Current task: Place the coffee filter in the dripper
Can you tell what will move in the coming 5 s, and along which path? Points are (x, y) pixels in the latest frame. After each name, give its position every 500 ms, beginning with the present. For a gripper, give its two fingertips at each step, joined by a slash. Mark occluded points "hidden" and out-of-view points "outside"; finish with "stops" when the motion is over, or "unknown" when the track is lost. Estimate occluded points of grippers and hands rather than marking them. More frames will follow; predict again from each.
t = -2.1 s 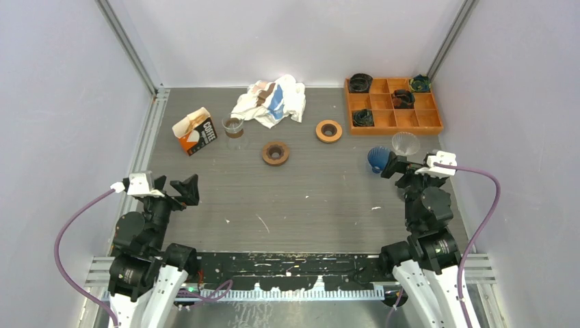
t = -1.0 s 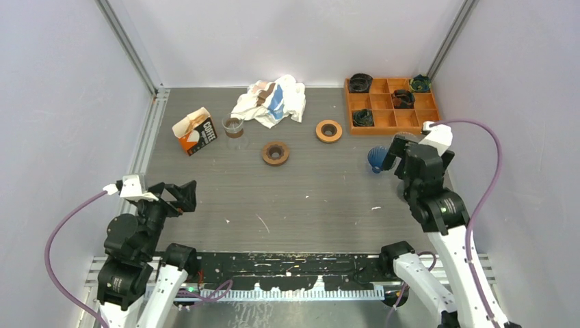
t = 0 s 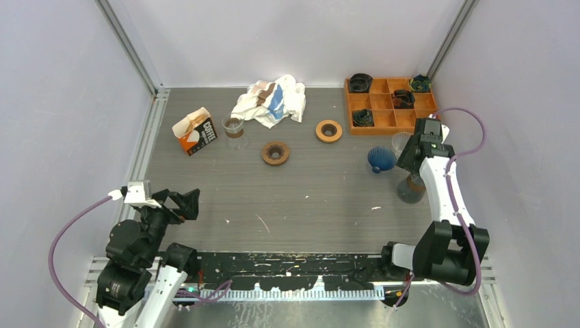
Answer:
smoky glass carafe with brown band: (411, 188) (411, 187) (410, 186) (399, 190) (366, 190) (325, 187) (293, 183) (287, 183) (285, 184) (283, 182) (282, 180)
robot's right gripper: (405, 168)/(420, 175) (401, 168)/(413, 173) (403, 174)/(409, 177) (399, 177)/(401, 178) (361, 179)/(362, 180) (315, 178)/(317, 178) (283, 172)/(285, 172) (277, 173)/(279, 173) (267, 170)/(276, 171) (268, 164)/(278, 165) (268, 148)/(284, 150)

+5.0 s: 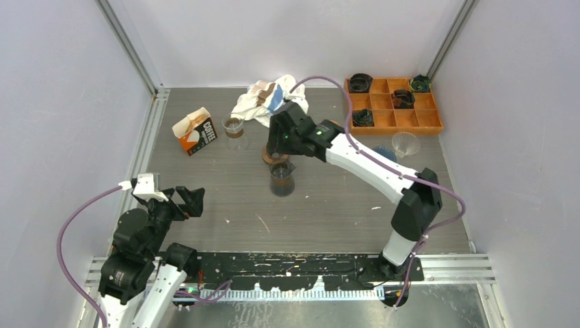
dark wooden ring holder: (275, 153) (275, 153) (275, 153) (275, 153) (275, 153) (273, 152) (275, 142) (281, 138) (279, 153) (277, 164) (278, 165)
robot's left gripper: (174, 188)/(203, 187) (181, 188)/(209, 187) (190, 183)/(218, 182) (207, 163)/(233, 163) (204, 162)/(230, 163) (202, 164)/(229, 165) stops
robot's right gripper: (269, 147)/(286, 148) (298, 135)/(318, 137) (289, 147)/(305, 150) (282, 152)/(294, 156) (279, 153)/(285, 156) (279, 152)/(282, 154) (284, 140)/(285, 141) (291, 134)/(292, 136) (289, 153)/(290, 155) (285, 160)/(286, 161) (288, 164)/(289, 166)

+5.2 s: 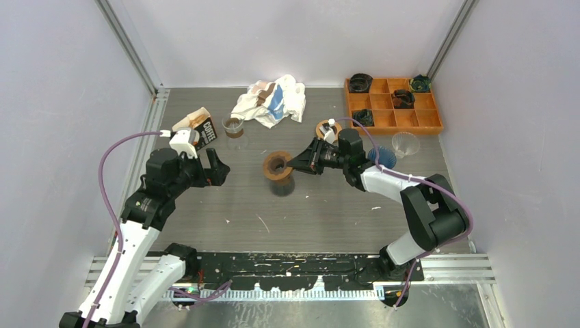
blue ribbed cone dripper: (381, 159) (381, 159) (381, 159) (381, 159) (381, 159) (381, 159) (381, 159) (381, 159) (379, 159) (372, 157) (355, 152)
robot's right gripper: (288, 164)/(289, 166) (289, 163)/(292, 167) (288, 159)/(294, 165) (291, 158)/(302, 162) (312, 153)/(330, 155) (360, 145)/(381, 153) (384, 152)/(403, 164) (388, 162)/(399, 171) (391, 163)/(393, 165) (385, 160)/(386, 161) (366, 154)/(367, 155)

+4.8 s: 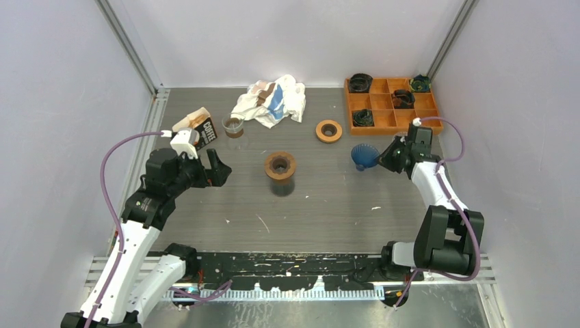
blue ribbed cone dripper: (364, 157) (335, 144) (307, 139) (286, 148) (280, 156) stops
robot's left gripper: (204, 167)/(230, 168) (204, 168)/(230, 168) (210, 167)/(234, 164) (220, 165)/(240, 157) (234, 161)/(249, 150) (248, 158)/(260, 150) (261, 158)/(268, 154) (267, 157)/(268, 156) stops
robot's right gripper: (376, 160)/(376, 161) (348, 142)/(349, 142) (317, 137)/(318, 137) (298, 145)/(299, 145) (291, 151)/(292, 151) (293, 152)/(294, 152) (290, 153)/(292, 153) stops

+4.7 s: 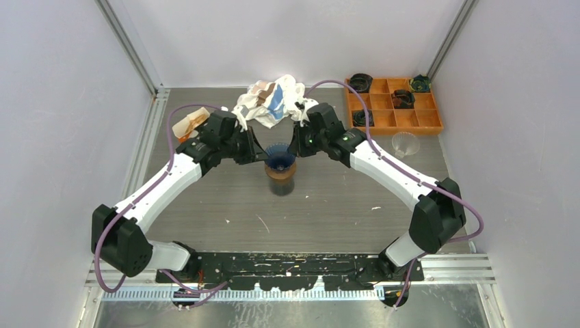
robot's left gripper: (266, 158)/(268, 158) (262, 158)/(270, 156) (245, 144)/(263, 140) (196, 130)/(218, 126) (182, 128)/(204, 126) (187, 127)/(201, 127) (193, 130)/(197, 130) (195, 131)/(197, 131) (195, 131)/(197, 130) (193, 132)/(200, 131) (184, 118)/(189, 117)
robot's right gripper: (289, 152)/(290, 152) (288, 156)/(292, 155) (284, 143)/(297, 140) (316, 135)/(337, 130) (344, 141)/(374, 137) (357, 141)/(389, 139) stops

